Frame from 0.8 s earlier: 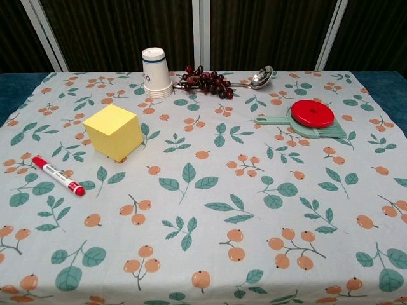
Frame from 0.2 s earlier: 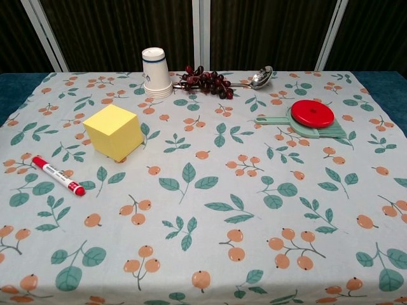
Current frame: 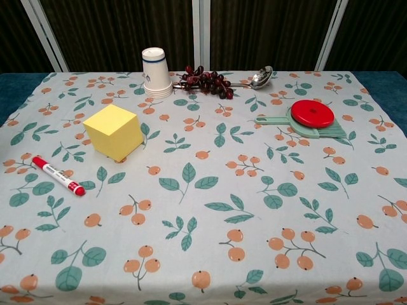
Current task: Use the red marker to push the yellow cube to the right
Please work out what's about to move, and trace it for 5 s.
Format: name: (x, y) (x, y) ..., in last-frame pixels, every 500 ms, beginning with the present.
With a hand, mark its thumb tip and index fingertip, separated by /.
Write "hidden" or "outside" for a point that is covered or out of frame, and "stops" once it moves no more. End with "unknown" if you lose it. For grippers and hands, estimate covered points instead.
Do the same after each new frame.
red marker: (58, 175) (58, 175) (58, 175) (58, 175) (58, 175) (59, 175) (60, 175) (47, 157) (27, 129) (52, 127) (84, 131)
yellow cube: (114, 132) (114, 132) (114, 132) (114, 132) (114, 132) (114, 132) (114, 132) (114, 132) (114, 132) (119, 133) (139, 134)
robot hand: outside (20, 183)/(54, 151) (34, 183)/(58, 159) (50, 180)/(63, 168) (54, 179)/(65, 171) (56, 180)/(64, 173) (57, 179)/(63, 173) (46, 163)/(52, 155) (26, 134)/(32, 126) (53, 132)/(59, 124) (86, 136)/(92, 128)

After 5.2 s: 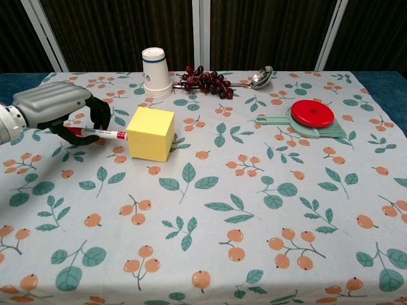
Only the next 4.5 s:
red marker: (96, 133) (144, 133) (123, 128) (152, 127) (184, 130) (203, 132) (162, 131) (92, 147) (100, 152) (100, 152)
yellow cube: (151, 133) (191, 131) (193, 131) (200, 132) (237, 138) (266, 150) (275, 155) stops
robot hand: (98, 137)/(104, 130) (138, 137)/(144, 130) (118, 133)/(123, 126) (148, 131)/(151, 124) (186, 134)/(190, 126) (203, 136)/(207, 128) (161, 135)/(165, 127) (84, 146)/(92, 133) (71, 134)/(95, 97) outside

